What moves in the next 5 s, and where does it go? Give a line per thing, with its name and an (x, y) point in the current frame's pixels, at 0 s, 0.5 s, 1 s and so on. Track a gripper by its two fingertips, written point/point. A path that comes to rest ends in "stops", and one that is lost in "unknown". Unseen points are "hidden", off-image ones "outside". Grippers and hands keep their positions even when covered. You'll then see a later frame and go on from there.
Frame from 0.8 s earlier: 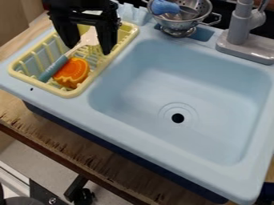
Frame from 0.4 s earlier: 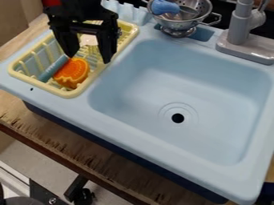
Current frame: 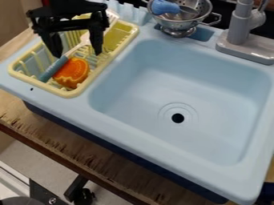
orange toy fruit half: (71, 73) (71, 73) (71, 73) (71, 73) (72, 73) (72, 74) (72, 74) (72, 73) (69, 73) (74, 67) (76, 66)
white spatula with blue handle: (79, 46) (79, 46) (79, 46) (79, 46) (81, 47) (83, 48) (86, 50) (86, 50) (84, 50) (85, 52) (85, 53)
black robot gripper: (58, 57)/(98, 55) (57, 67)/(96, 57) (61, 73)/(97, 60) (65, 78)/(97, 63) (65, 82)/(96, 66) (63, 84)/(95, 68) (61, 87)/(93, 71) (56, 87)/(91, 74) (49, 84)/(86, 78) (56, 80)/(91, 70) (58, 79)/(93, 68)

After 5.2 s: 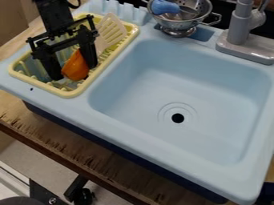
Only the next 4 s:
orange toy fruit half: (76, 65) (79, 63) (85, 41) (104, 38) (152, 64) (186, 96) (192, 108) (189, 105) (190, 105)
white spatula with blue handle: (86, 53) (83, 50) (77, 46) (75, 45) stops
black robot gripper: (58, 80)/(93, 68) (61, 79)/(95, 68) (66, 60)/(106, 49) (83, 58)/(126, 50) (131, 81)/(174, 81) (166, 111)/(206, 115) (178, 123)/(210, 127) (167, 108)/(207, 109) (159, 92)/(203, 88)

